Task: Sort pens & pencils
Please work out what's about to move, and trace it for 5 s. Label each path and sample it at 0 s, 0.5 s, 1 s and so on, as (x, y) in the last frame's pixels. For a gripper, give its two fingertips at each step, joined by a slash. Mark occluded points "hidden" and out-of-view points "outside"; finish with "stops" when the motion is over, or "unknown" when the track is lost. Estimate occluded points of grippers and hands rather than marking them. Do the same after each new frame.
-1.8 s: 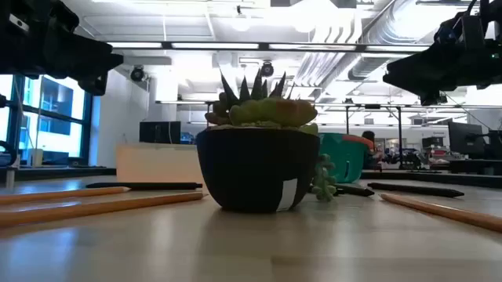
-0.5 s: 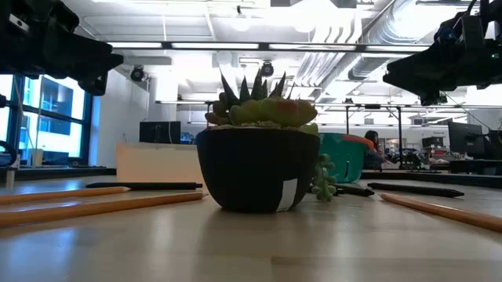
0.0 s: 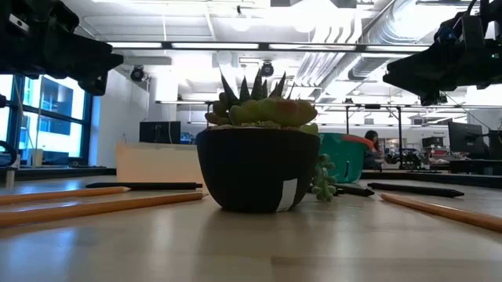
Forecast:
robot's left gripper: (123, 47)/(113, 38) (123, 47)/(113, 38) (118, 4)/outside outside outside outside outside outside outside outside outside
robot's right gripper: (386, 71)/(383, 80) (386, 71)/(383, 80) (384, 73)/(382, 82) (385, 60)/(383, 79) (385, 53)/(383, 73) (389, 48)/(386, 69) (396, 43)/(391, 65) outside/(397, 14) outside outside outside/(372, 12)

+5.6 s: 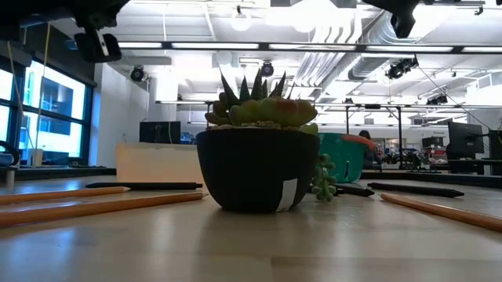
robot's left gripper: outside outside (107, 35)/(115, 14) (87, 69)/(100, 55) (41, 107)/(58, 102) (31, 144)/(47, 143) (44, 163)/(59, 162) (32, 177)/(47, 177) (32, 186)/(48, 185) (31, 186)/(45, 185) (42, 186)/(46, 186)
robot's right gripper: outside outside/(360, 8) outside/(357, 12) outside/(358, 9) outside/(360, 9) outside/(360, 10) outside/(360, 9) outside/(361, 8) outside/(362, 10) outside/(362, 12) outside/(363, 14)

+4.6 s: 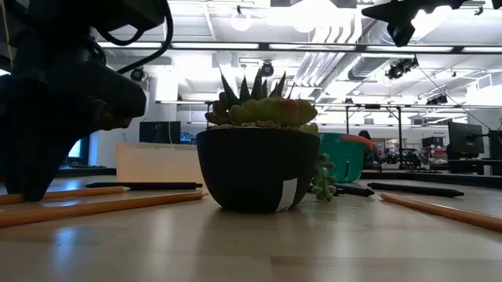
orange wooden pencil: (41, 196) (42, 196) (42, 196) (41, 196) (38, 195) (38, 195) (42, 195) (50, 195) stops
robot's left gripper: (34, 186)/(43, 186) (42, 186)/(45, 186) (40, 186)/(44, 186) (38, 186)/(41, 186) (29, 185)/(30, 185) (37, 182)/(37, 182) (42, 177)/(43, 177) (54, 180)/(54, 180) (47, 187)/(55, 188) (47, 193)/(48, 194) (50, 189)/(50, 189)

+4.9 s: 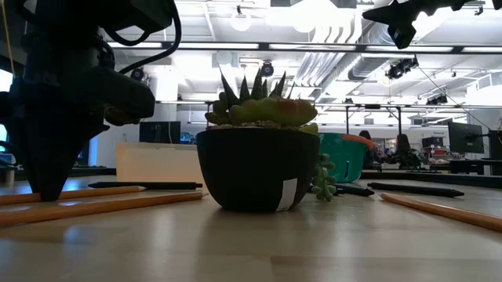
orange wooden pencil: (52, 195) (52, 195) (56, 186) (67, 159) (93, 103) (142, 91) (177, 97) (186, 105) (190, 115) (187, 127) (186, 139)
robot's left gripper: (48, 193)/(48, 193) (54, 184)/(54, 184) (62, 176)/(62, 176) (79, 144)/(79, 144) (111, 91)/(111, 91) (147, 81)/(147, 81) (176, 88)/(176, 88) (191, 100)/(191, 100) (190, 103)/(190, 103) (182, 126)/(182, 126) (186, 132)/(186, 132)

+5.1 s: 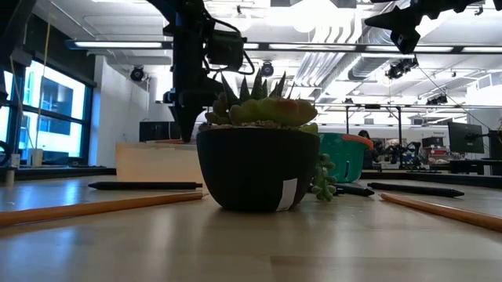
robot's left gripper: (186, 132)/(186, 132) (184, 133)/(184, 133) (179, 143)/(179, 143) (180, 145)/(180, 145) (179, 145)/(179, 145) (180, 145)/(181, 145) (183, 145)/(184, 145) (180, 141)/(182, 141) (199, 106)/(201, 105) (201, 79)/(203, 78) (188, 68)/(189, 66)

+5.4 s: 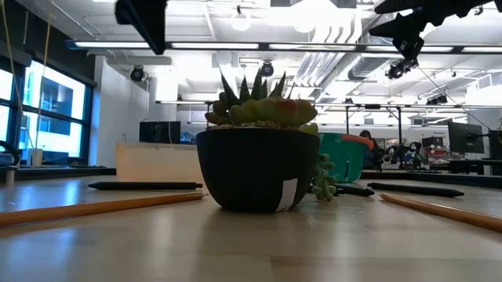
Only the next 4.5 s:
robot's left gripper: (162, 43)/(163, 41) (137, 31)/(138, 29) (83, 61)/(83, 60) (82, 70)/(86, 67) (96, 70)/(102, 66) (107, 88)/(114, 84) (104, 92)/(122, 81) (102, 104)/(132, 83) (88, 140)/(115, 125) (89, 118)/(115, 103)
robot's right gripper: (375, 15)/(370, 33) (377, 14)/(372, 33) (380, 14)/(380, 38) (365, 34)/(366, 57) (380, 24)/(376, 50) (387, 21)/(381, 48) (388, 21)/(382, 47) (388, 21)/(382, 47) (391, 14)/(384, 42) (391, 14)/(384, 42)

